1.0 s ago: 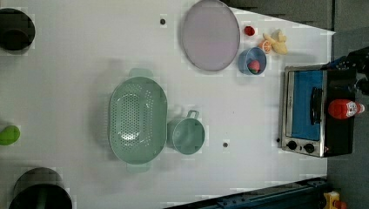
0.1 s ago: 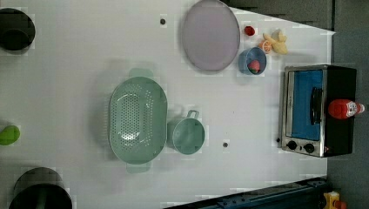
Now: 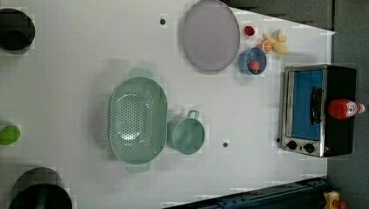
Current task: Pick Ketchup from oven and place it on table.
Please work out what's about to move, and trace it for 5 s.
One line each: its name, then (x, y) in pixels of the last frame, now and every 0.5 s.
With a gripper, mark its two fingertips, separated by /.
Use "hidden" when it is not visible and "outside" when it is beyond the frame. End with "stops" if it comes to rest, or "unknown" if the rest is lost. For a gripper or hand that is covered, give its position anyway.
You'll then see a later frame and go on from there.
red ketchup bottle: (344, 109) (344, 109) (344, 109) (345, 110) (346, 110) (348, 111) hidden hidden (327, 66) (285, 88) (260, 100)
black robot gripper: outside outside outside (353, 96)/(352, 125) (351, 98)/(351, 123) (348, 100)/(349, 122) outside outside (307, 69)/(326, 89) (268, 91)/(286, 106) (246, 102)/(260, 116)

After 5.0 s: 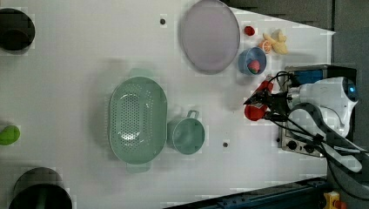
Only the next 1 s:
red ketchup bottle: (258, 101) (247, 104) (243, 105)
black robot gripper: (244, 103)/(258, 117) (242, 95)/(257, 111) (277, 73)/(291, 94)

